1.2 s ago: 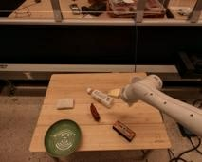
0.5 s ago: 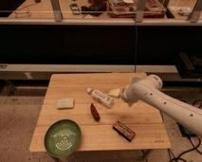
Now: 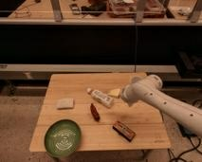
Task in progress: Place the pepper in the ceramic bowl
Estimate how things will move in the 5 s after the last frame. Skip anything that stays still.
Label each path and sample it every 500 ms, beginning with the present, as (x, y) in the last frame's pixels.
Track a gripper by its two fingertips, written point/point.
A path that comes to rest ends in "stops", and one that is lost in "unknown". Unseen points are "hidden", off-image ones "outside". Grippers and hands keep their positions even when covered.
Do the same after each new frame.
robot's right gripper: (127, 102)/(109, 94) (127, 102)/(109, 94) (127, 103)/(108, 95) (116, 99)/(95, 98) (108, 98)/(87, 100) (104, 101)/(83, 104) (103, 107)/(84, 110) (103, 110)/(88, 112) (102, 112)/(88, 115) (98, 113)/(89, 115) (97, 112)/(87, 114)

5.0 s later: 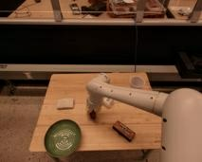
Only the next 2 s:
dark red pepper: (92, 111) (83, 113) (76, 122) (72, 126) (68, 129)
robot's right gripper: (97, 112)/(87, 114) (87, 112)/(77, 114) (81, 123)/(71, 127) (76, 127)/(67, 131) (77, 127)/(57, 135)

